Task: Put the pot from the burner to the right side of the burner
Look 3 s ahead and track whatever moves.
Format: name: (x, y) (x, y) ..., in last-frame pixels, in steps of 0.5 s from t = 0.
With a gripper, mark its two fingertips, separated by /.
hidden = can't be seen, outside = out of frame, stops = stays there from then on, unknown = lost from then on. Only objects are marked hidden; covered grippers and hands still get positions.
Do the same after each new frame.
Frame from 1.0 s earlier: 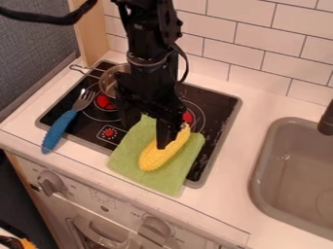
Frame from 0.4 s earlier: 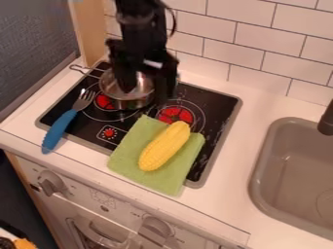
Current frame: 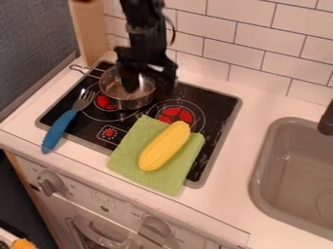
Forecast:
small steel pot with wire handle: (126, 87) (128, 86) (130, 84) (145, 85) (200, 89) (210, 99) (210, 102)
black robot gripper: (131, 93)/(166, 97) (140, 93)/(163, 97) (149, 93)/(160, 97) (167, 93)/(173, 96) (220, 90)/(227, 93) (229, 106)/(240, 110) (207, 97)/(237, 108)

